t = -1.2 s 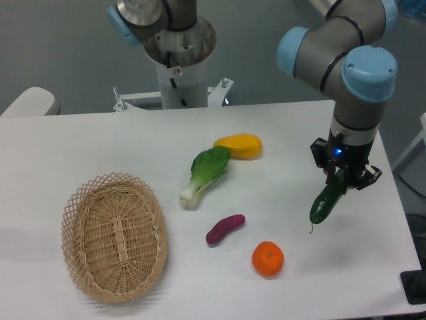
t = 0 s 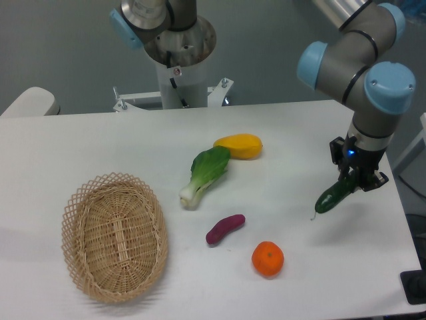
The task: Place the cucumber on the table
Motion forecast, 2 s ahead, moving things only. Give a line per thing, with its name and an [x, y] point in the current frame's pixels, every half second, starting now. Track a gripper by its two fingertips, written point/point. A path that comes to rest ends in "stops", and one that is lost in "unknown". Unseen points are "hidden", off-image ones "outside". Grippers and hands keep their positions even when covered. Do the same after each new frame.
green cucumber: [336, 194] [308, 187] [292, 183] stops
gripper: [355, 190]/[345, 181] [329, 186]/[322, 176] [297, 181]/[290, 171] [303, 185]/[291, 167] [346, 193]/[320, 167]

